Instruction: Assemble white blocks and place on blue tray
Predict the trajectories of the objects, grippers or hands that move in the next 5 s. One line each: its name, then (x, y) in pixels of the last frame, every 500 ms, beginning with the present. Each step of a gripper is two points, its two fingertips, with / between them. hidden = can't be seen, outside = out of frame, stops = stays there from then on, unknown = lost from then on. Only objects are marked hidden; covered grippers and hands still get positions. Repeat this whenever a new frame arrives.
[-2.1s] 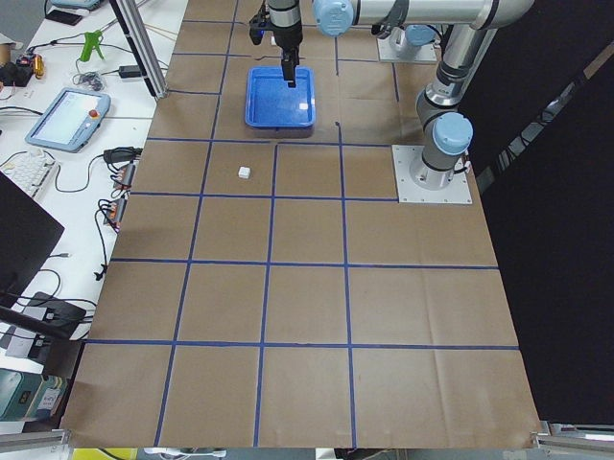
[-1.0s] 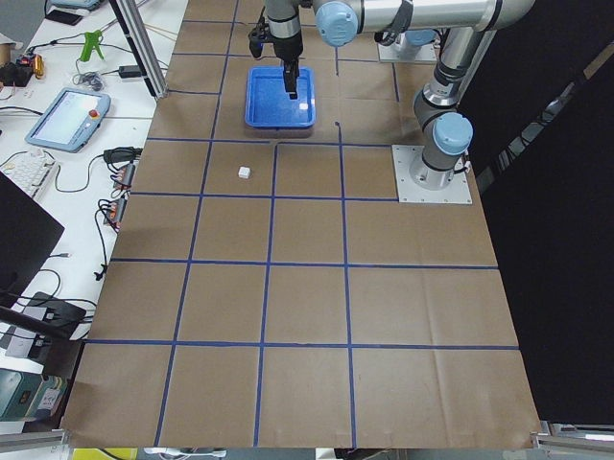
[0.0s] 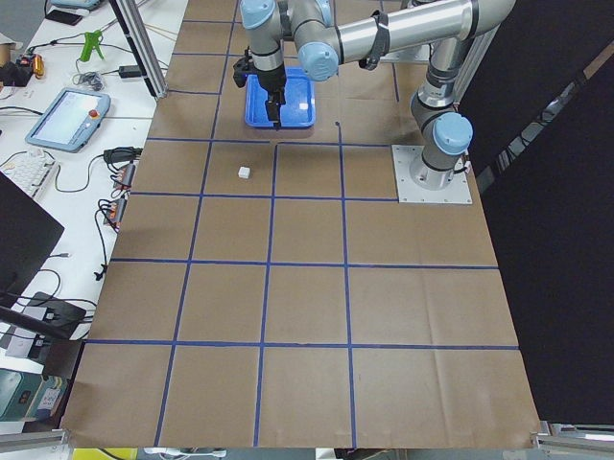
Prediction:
white block: (245, 172) (245, 172) (245, 172) (245, 172) (245, 172) (250, 159) (261, 133) (272, 107) (278, 93) (280, 95) (283, 97)
robot's left gripper: (279, 127)/(283, 106) (270, 149)/(274, 130) (256, 169)/(261, 150) (243, 179)/(248, 160) (243, 180)/(248, 166) (245, 172)/(247, 165) (253, 135)/(255, 128) (270, 102)/(274, 96) (276, 96)/(283, 93) (278, 99)/(287, 99) (283, 99)/(291, 99)
robot's right gripper: outside outside outside outside outside (281, 10)/(262, 10) (283, 23)/(264, 23) (284, 31)/(266, 31) (287, 38)/(269, 38) stops

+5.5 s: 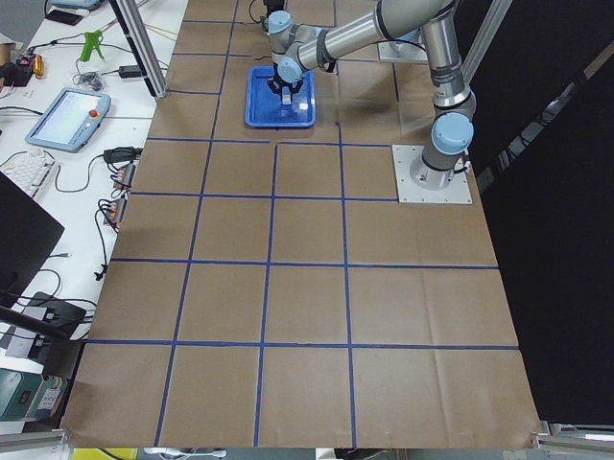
white block: hidden hidden hidden (272, 25) (273, 30) (273, 39) (273, 51) (276, 65) (278, 77) (280, 83) (283, 88)
robot's left gripper: (284, 101)/(292, 101) (282, 103)/(295, 102) (277, 98)/(298, 96) (281, 81)/(304, 79) (293, 65)/(317, 62) (300, 56)/(325, 51) (305, 53)/(328, 45) (306, 52)/(321, 39) (311, 49)/(316, 33) (311, 50)/(313, 32) (308, 50)/(310, 31)
robot's right gripper: (285, 43)/(273, 44) (282, 43)/(275, 43) (281, 39)/(273, 39) (278, 31)/(271, 31) (278, 33)/(271, 32) (279, 42)/(271, 42) (279, 57)/(271, 56) (282, 70)/(274, 69) (284, 81)/(276, 80) (285, 87)/(277, 85) (289, 92)/(281, 91)

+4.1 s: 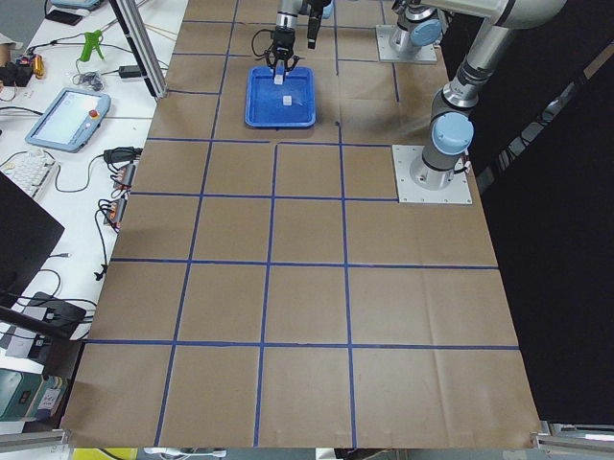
white block: (278, 80) (281, 85) (284, 90) (285, 91) stops
robot's left gripper: (311, 49)/(315, 32) (310, 50)/(311, 32) (308, 50)/(310, 31) (308, 50)/(309, 31) (307, 50)/(308, 31) (306, 51)/(307, 32) (306, 51)/(307, 32) (304, 51)/(305, 32) (299, 55)/(298, 35) stops
robot's right gripper: (284, 83)/(276, 82) (286, 88)/(278, 87) (290, 93)/(282, 92) (292, 95)/(284, 94) stops

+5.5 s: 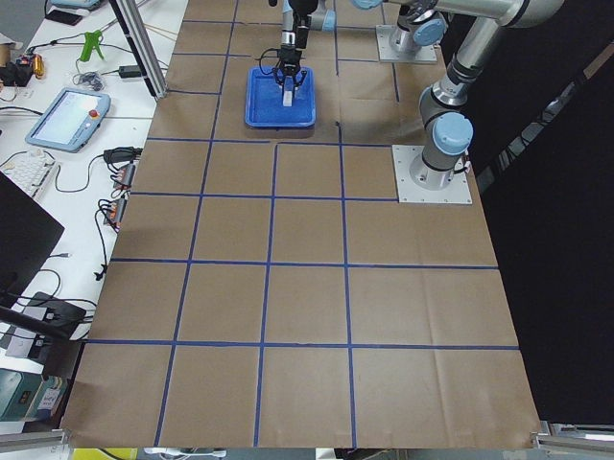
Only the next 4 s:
robot's right gripper: (294, 98)/(285, 97) (298, 96)/(281, 94) (296, 88)/(275, 84) (293, 58)/(272, 56) (289, 22)/(273, 17) (289, 1)/outside outside stops

